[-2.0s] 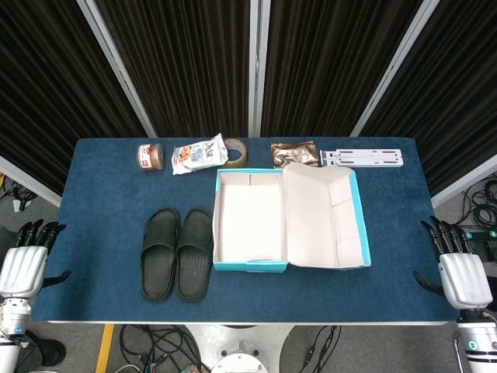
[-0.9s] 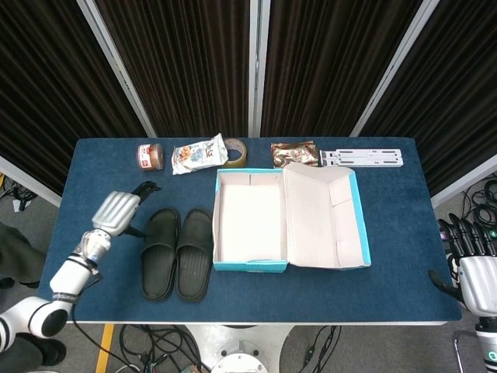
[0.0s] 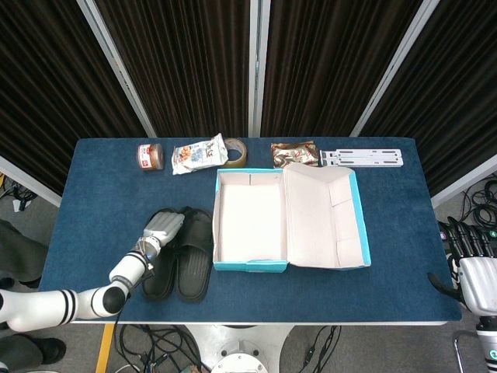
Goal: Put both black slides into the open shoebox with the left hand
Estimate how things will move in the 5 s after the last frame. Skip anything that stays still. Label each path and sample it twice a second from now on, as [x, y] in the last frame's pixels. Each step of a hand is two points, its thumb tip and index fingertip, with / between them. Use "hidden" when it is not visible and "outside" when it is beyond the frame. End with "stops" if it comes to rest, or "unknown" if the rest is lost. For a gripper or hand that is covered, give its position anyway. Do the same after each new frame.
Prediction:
black slide sandal: [195, 254] [195, 254] [189, 239] [192, 202] [240, 203] [261, 209] [265, 215] stops
left robot hand: [182, 243]/[195, 211] [185, 245]/[195, 219] [175, 232]/[180, 201] [174, 204]/[173, 166] [224, 203]/[225, 166] [244, 207]/[247, 172] [249, 213]/[252, 180] [252, 218]/[256, 186] [255, 216]/[259, 171] [256, 222]/[259, 169] [262, 235]/[279, 193]

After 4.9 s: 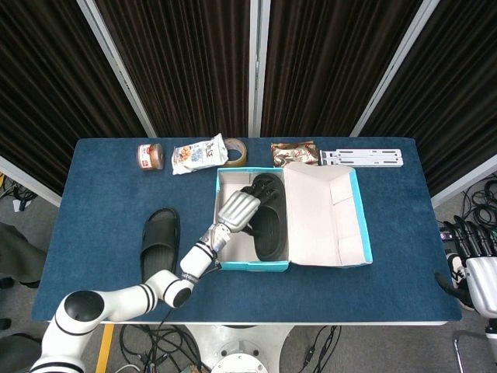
black slide sandal: [160, 253] [160, 253] [160, 253] [160, 253] [160, 253] [160, 253] [162, 255] [170, 217] [212, 196] [230, 204] [234, 216]
left robot hand: [262, 234]/[278, 192] [262, 238]/[281, 199] [260, 240]/[281, 202] [228, 219]/[243, 175] [160, 245]/[173, 202] [146, 249]/[157, 211] [148, 247]/[157, 214] [153, 215]/[158, 178] [195, 196]/[202, 157] [216, 206]/[224, 167] [219, 214]/[228, 179]
right robot hand: [436, 274]/[444, 222] [436, 274]/[445, 222] [437, 275]/[446, 223] [434, 273]/[443, 222] [425, 272]/[431, 220] [424, 272]/[430, 221] [428, 273]/[435, 222] [427, 273]/[435, 222] [430, 274]/[438, 223] stops

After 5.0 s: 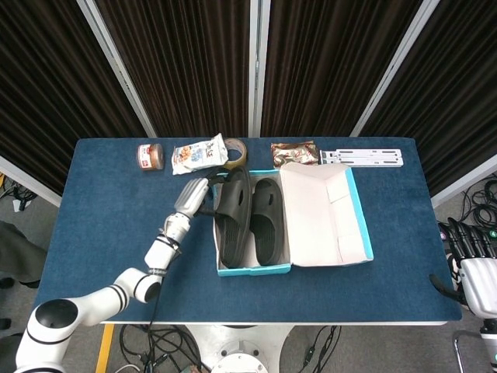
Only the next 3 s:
black slide sandal: [234, 216] [231, 223] [233, 226] stops
left robot hand: [219, 214]/[228, 179] [216, 221]/[225, 187] [219, 226]/[229, 187] [220, 232]/[234, 189] [222, 241]/[240, 200] [225, 241]/[241, 201] [156, 215]/[155, 167]
right robot hand: [430, 275]/[439, 223] [430, 275]/[439, 223] [431, 276]/[440, 224] [432, 276]/[440, 225] [432, 277]/[441, 226] [435, 278]/[445, 227] [438, 279]/[449, 228]

